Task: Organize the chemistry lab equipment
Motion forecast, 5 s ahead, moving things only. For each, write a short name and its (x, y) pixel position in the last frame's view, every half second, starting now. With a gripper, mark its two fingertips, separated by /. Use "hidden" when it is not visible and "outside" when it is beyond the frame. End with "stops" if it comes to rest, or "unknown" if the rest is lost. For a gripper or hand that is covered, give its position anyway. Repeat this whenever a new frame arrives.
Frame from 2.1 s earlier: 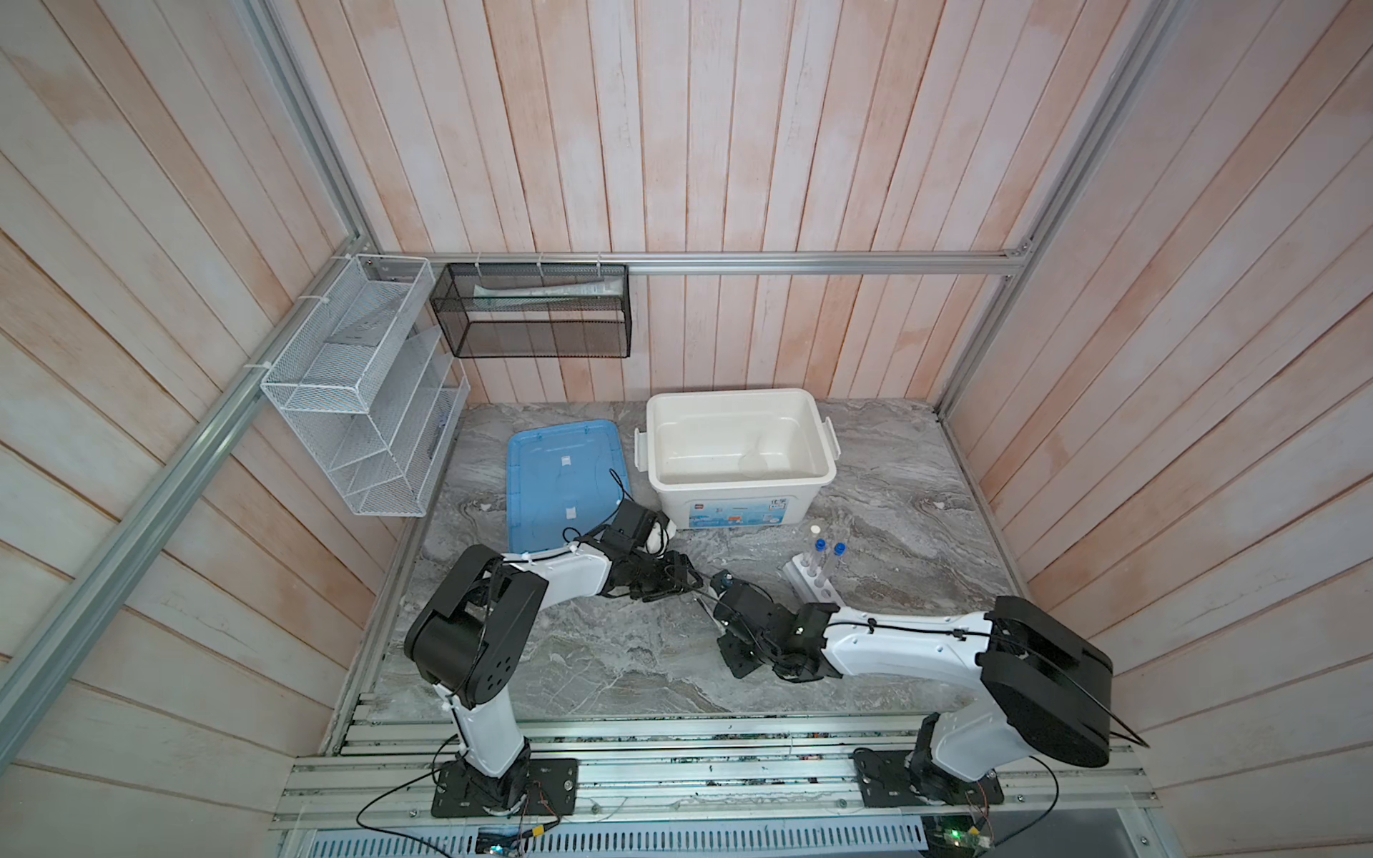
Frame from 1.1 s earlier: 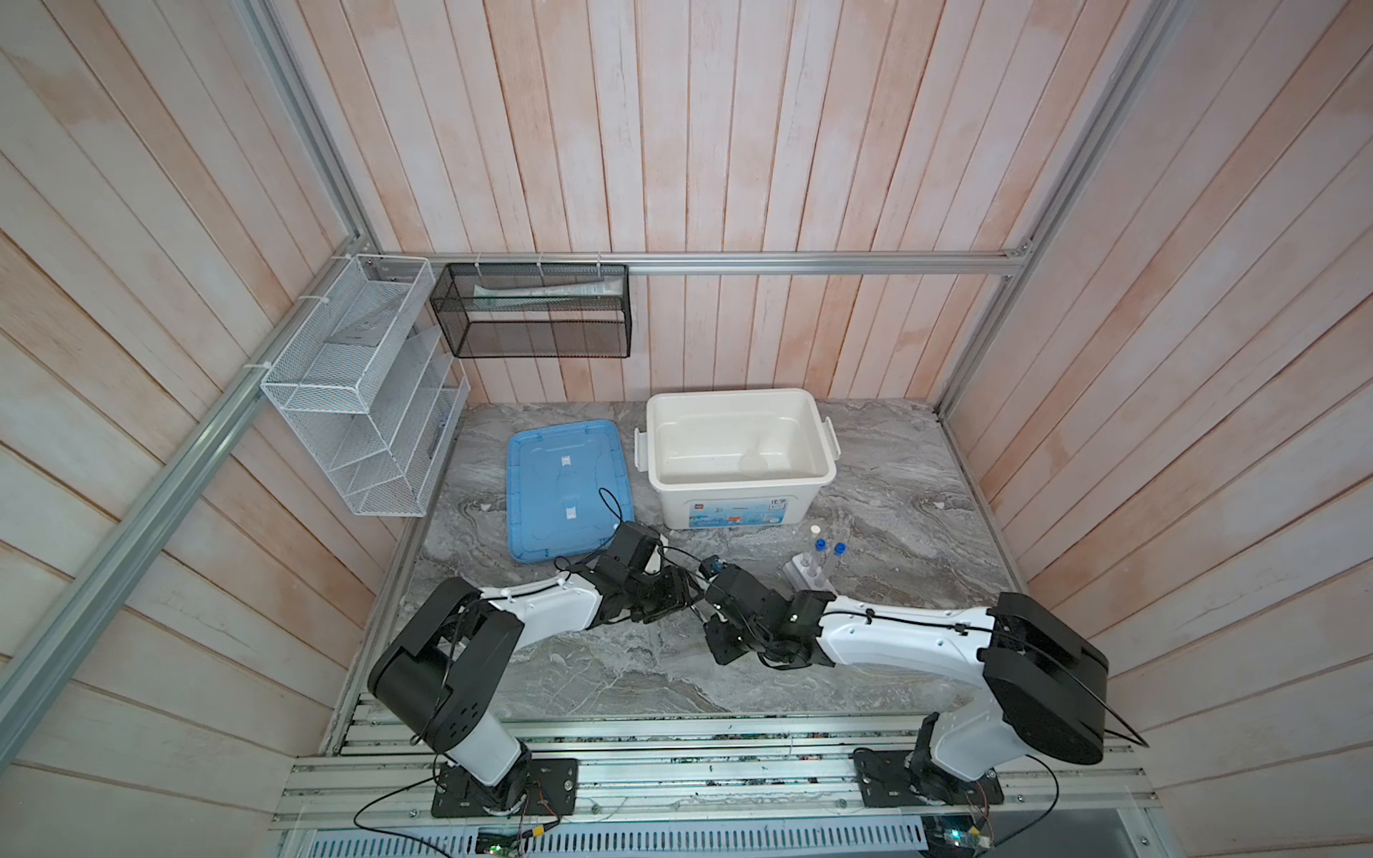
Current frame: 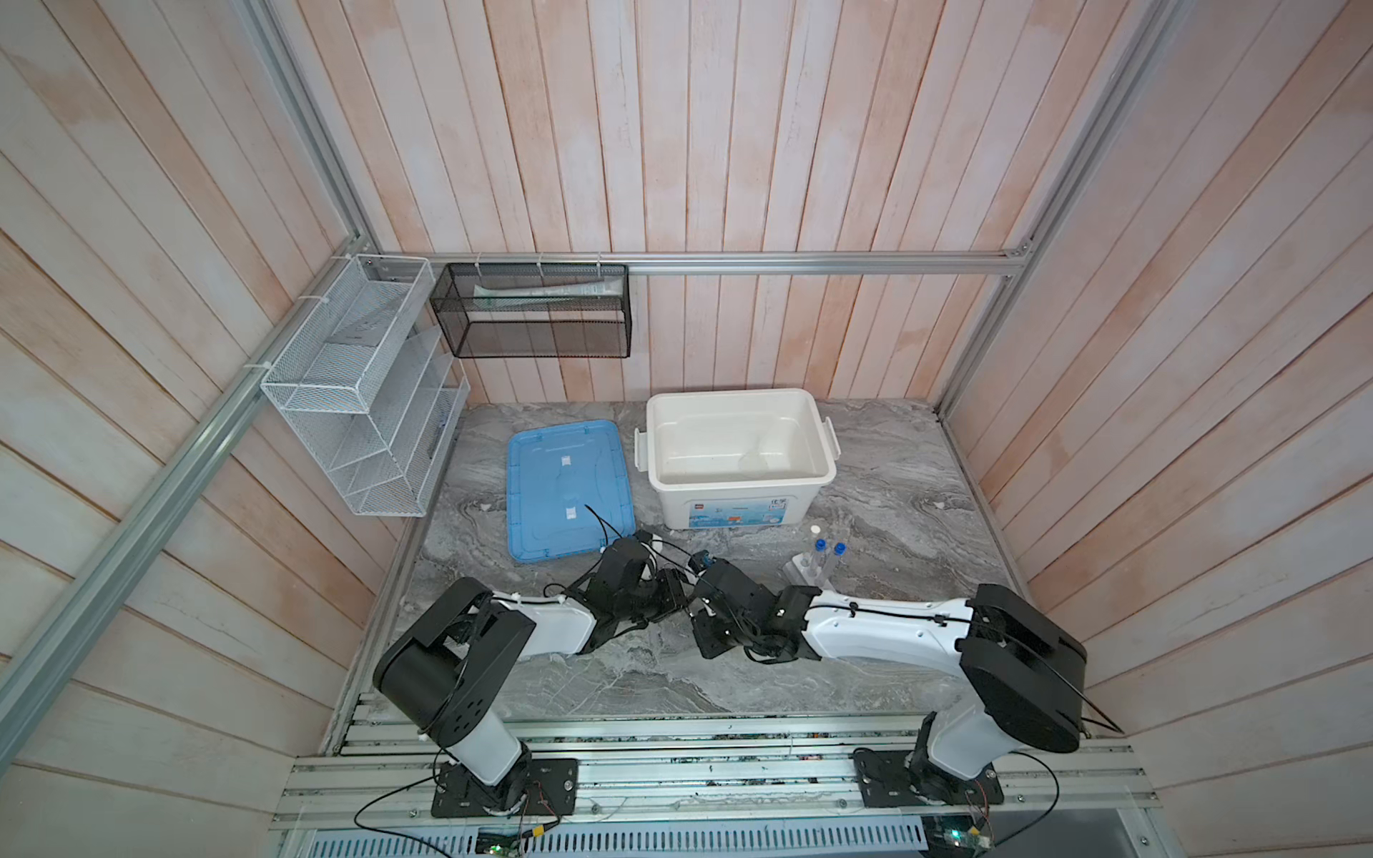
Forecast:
metal scissors: (684, 590) (682, 590) (680, 588) (673, 577) (659, 472) hidden hidden hidden hidden hidden hidden
left gripper: (689, 588)/(686, 598) (686, 586)/(686, 596) (682, 581)/(682, 592) (680, 562)/(680, 571) (675, 460)/(675, 468) (687, 408)/(682, 415) (711, 444)/(703, 449) (710, 478)/(701, 480) (710, 485)/(701, 487) stops
right gripper: (691, 613)/(697, 624) (689, 613)/(695, 624) (684, 611)/(693, 624) (697, 601)/(711, 631) (744, 568)/(762, 609) (777, 553)/(797, 599) (792, 544)/(811, 593) stops

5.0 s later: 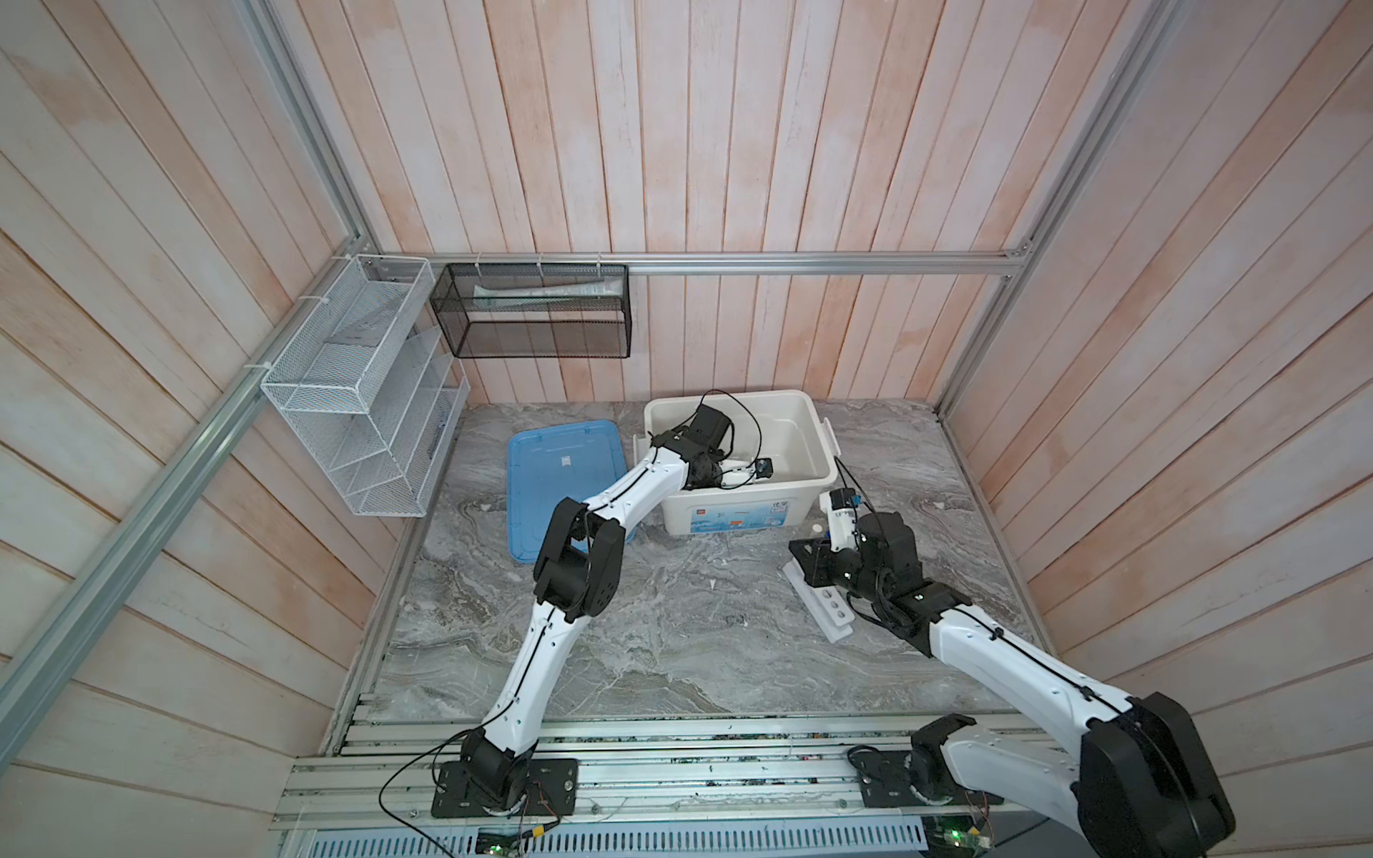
left gripper: (708, 493)/(699, 495) (709, 496)/(699, 498) (711, 498)/(699, 500) (713, 500)/(698, 502) (716, 500)/(699, 502) (727, 493)/(708, 497) (693, 447)/(676, 454) (588, 432)/(587, 463) (540, 483)/(523, 516) (529, 520)/(502, 555) (524, 536)/(500, 576)
right gripper: (789, 543)/(809, 583) (790, 542)/(810, 583) (791, 541)/(812, 582) (792, 539)/(813, 580) (790, 530)/(811, 571) (793, 523)/(813, 565) (802, 492)/(822, 538) (774, 469)/(793, 515) (742, 474)/(765, 519) (732, 486)/(758, 532) (730, 496)/(756, 539)

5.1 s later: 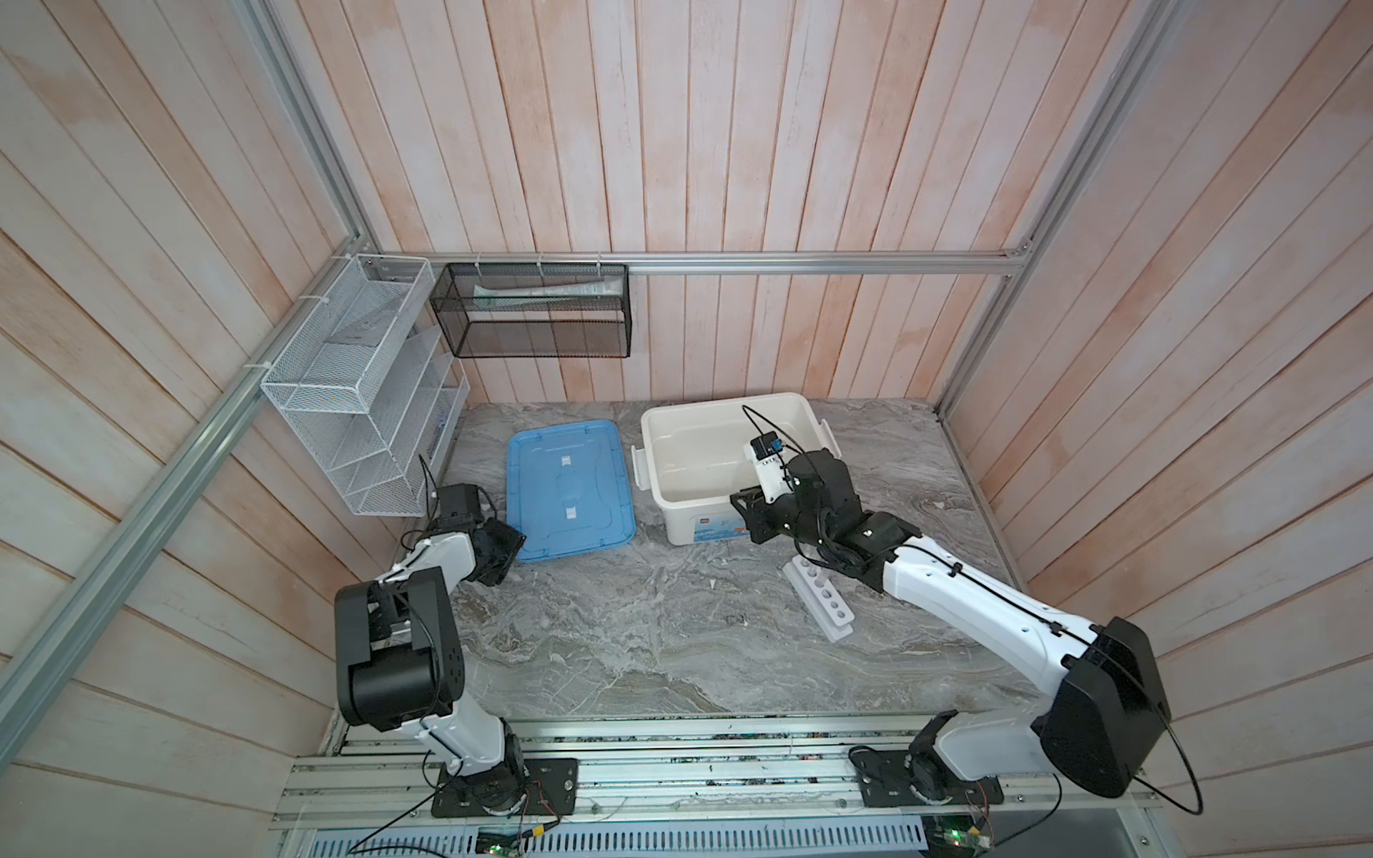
blue plastic lid: (569, 489) (564, 485) (553, 476) (558, 457) (566, 453) (590, 449) (637, 464) (645, 456) (657, 439) (693, 369) (735, 379)
left gripper: (523, 538)/(500, 579) (523, 537)/(505, 567) (523, 532)/(517, 543) (515, 508)/(511, 519) (504, 515)/(502, 523) (520, 529)/(518, 538) (553, 535)/(551, 544) (564, 529)/(561, 539) (578, 511)/(571, 528) (564, 468)/(549, 500) (573, 457)/(558, 491)
right gripper: (729, 498)/(755, 541) (736, 495)/(762, 540) (749, 500)/(775, 543) (749, 500)/(775, 543) (740, 489)/(770, 534) (704, 478)/(738, 514) (687, 473)/(718, 500) (690, 467)/(700, 475) (702, 452)/(711, 461) (738, 397)/(747, 405) (763, 402)/(770, 411)

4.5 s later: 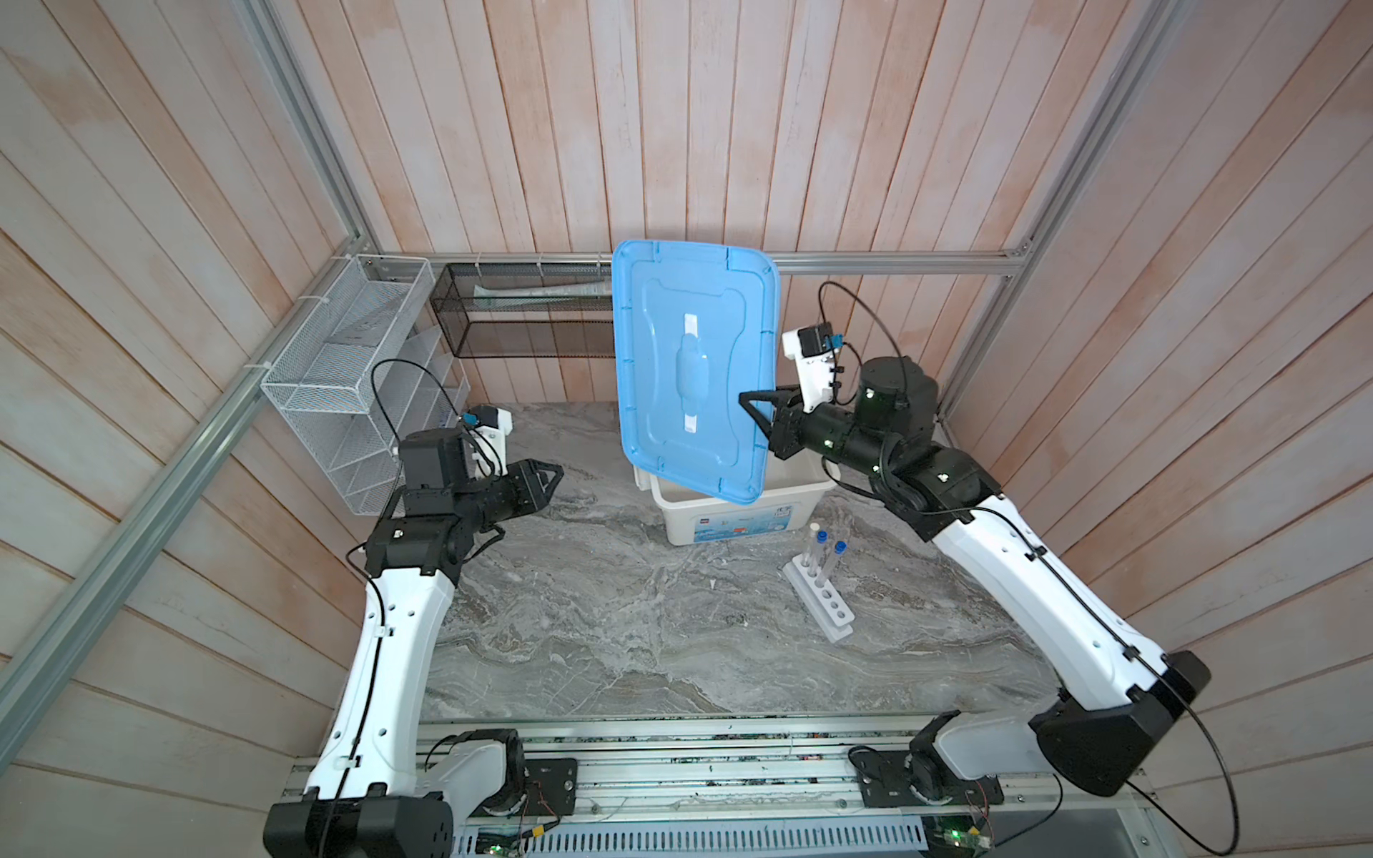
blue plastic lid: (693, 369) (735, 379) (777, 388) (748, 426) (733, 446) (730, 456) stops
left gripper: (564, 468)/(549, 500) (573, 457)/(558, 491) (581, 446)/(566, 483) (585, 459)/(570, 493) (586, 466)/(571, 501) (588, 469)/(573, 504) (594, 470)/(579, 502) (622, 470)/(607, 493) (624, 465)/(609, 489) (633, 468)/(618, 489) (642, 465)/(627, 486)
right gripper: (738, 397)/(747, 405) (763, 402)/(770, 411) (787, 408)/(794, 416) (761, 438)/(767, 447) (746, 457)/(751, 466) (741, 469)/(745, 478) (736, 476)/(740, 485) (734, 485)/(738, 493) (732, 491)/(736, 500) (734, 502)/(738, 511) (740, 493)/(744, 501)

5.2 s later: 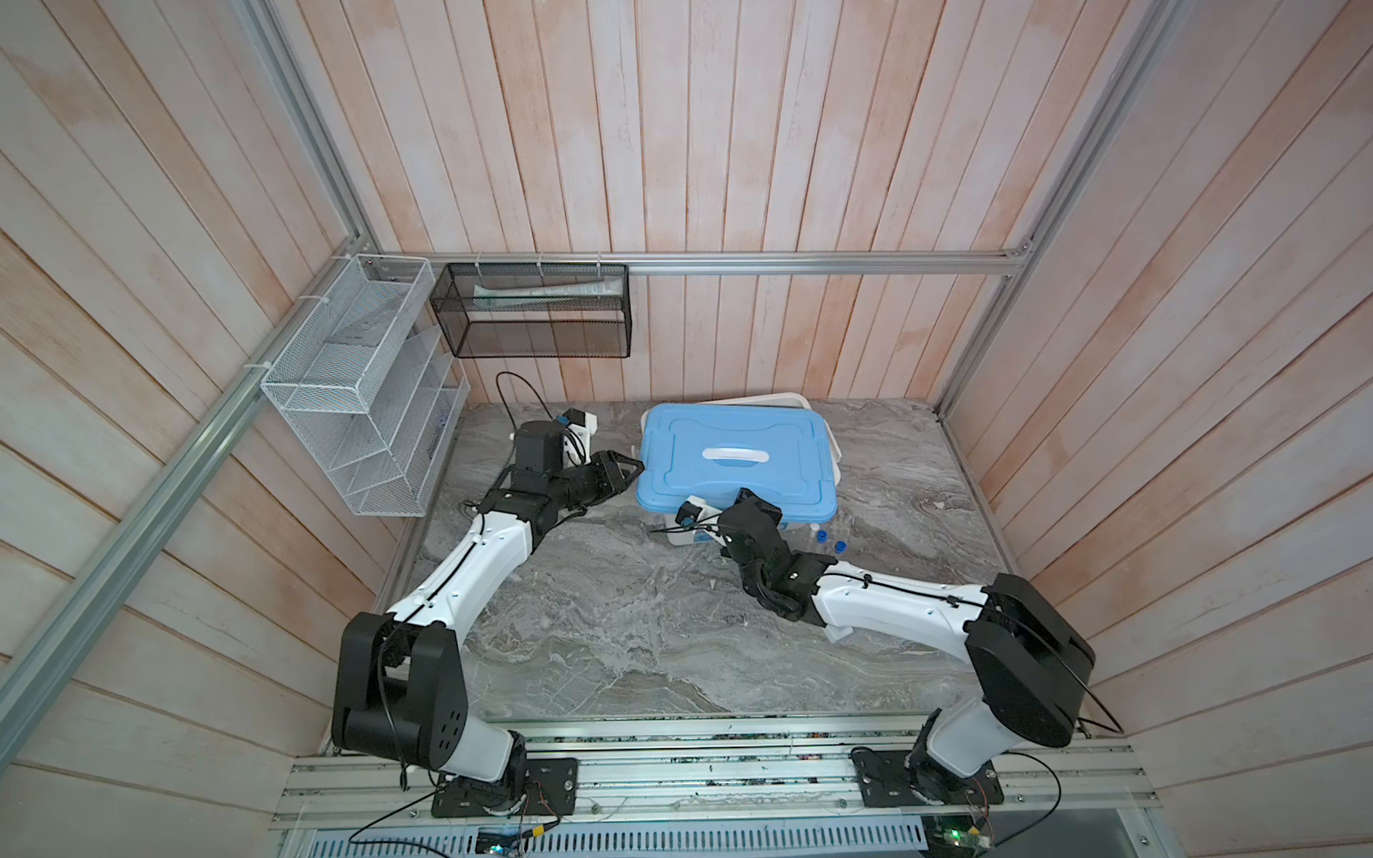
left gripper: (646, 463)/(631, 485) (648, 461)/(633, 483) (648, 461)/(633, 483) (650, 461)/(635, 482) (650, 457)/(635, 481) (657, 450)/(641, 471) stops
right gripper: (742, 489)/(747, 498) (750, 484)/(756, 494) (747, 483)/(760, 493) (747, 482)/(776, 488) (774, 470)/(796, 507) (837, 412)/(846, 451) (829, 428)/(839, 453) (822, 434)/(833, 451) (818, 425)/(829, 441) (812, 414)/(823, 429) (802, 403)/(814, 419)

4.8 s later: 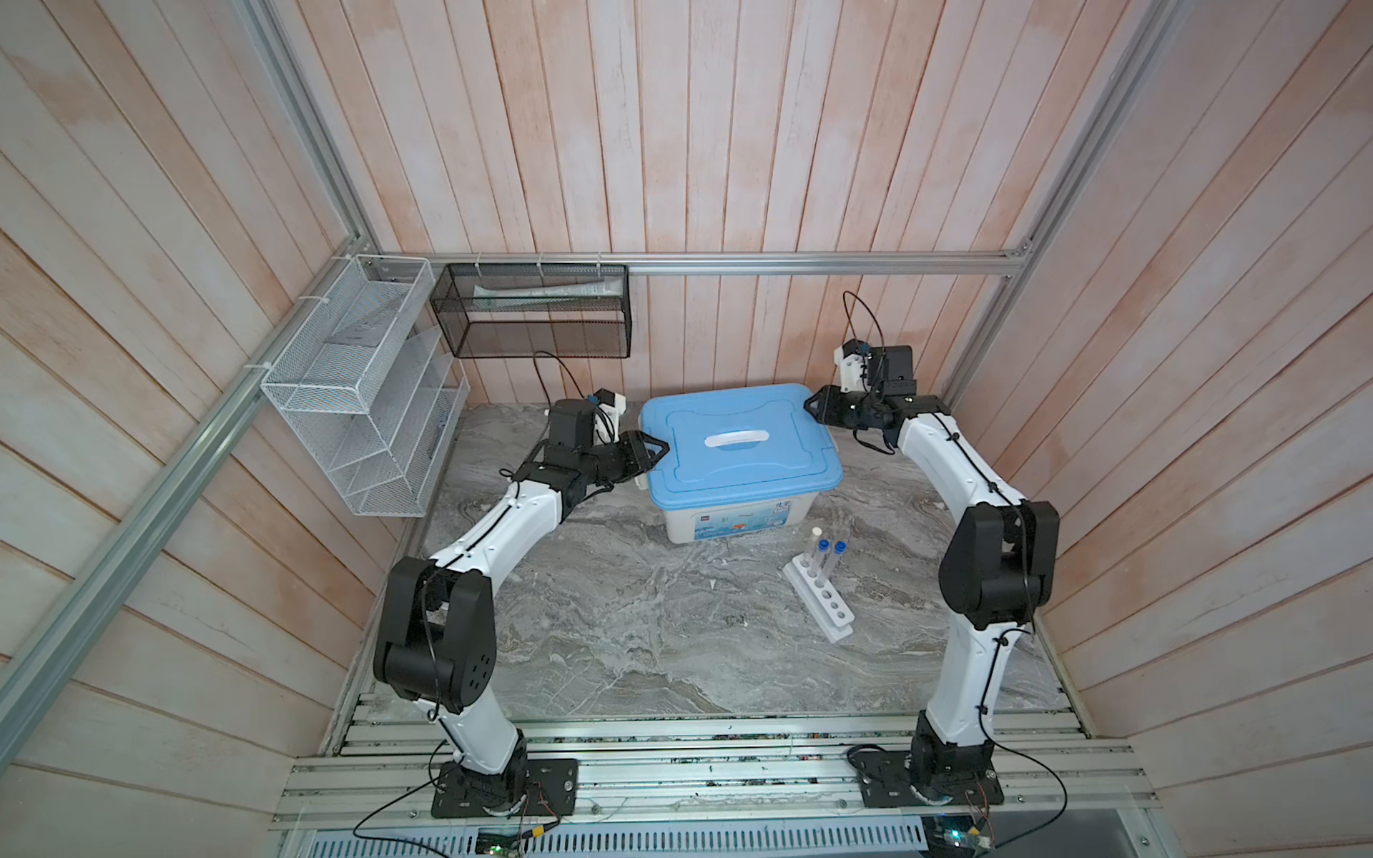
left gripper: (669, 444)/(654, 465) (651, 435)/(636, 459) (633, 427)/(618, 453) (618, 445)/(603, 470) (616, 448)/(601, 474) (620, 451)/(605, 474) (625, 453)/(609, 477) (626, 458)/(609, 482) stops
right gripper: (804, 403)/(815, 418) (799, 403)/(813, 420) (794, 403)/(811, 423) (805, 423)/(824, 444) (798, 433)/(822, 455) (800, 429)/(824, 452) (802, 424)/(824, 450) (801, 421)/(819, 447) (798, 416)/(813, 443) (795, 411)/(806, 440) (778, 415)/(789, 445)

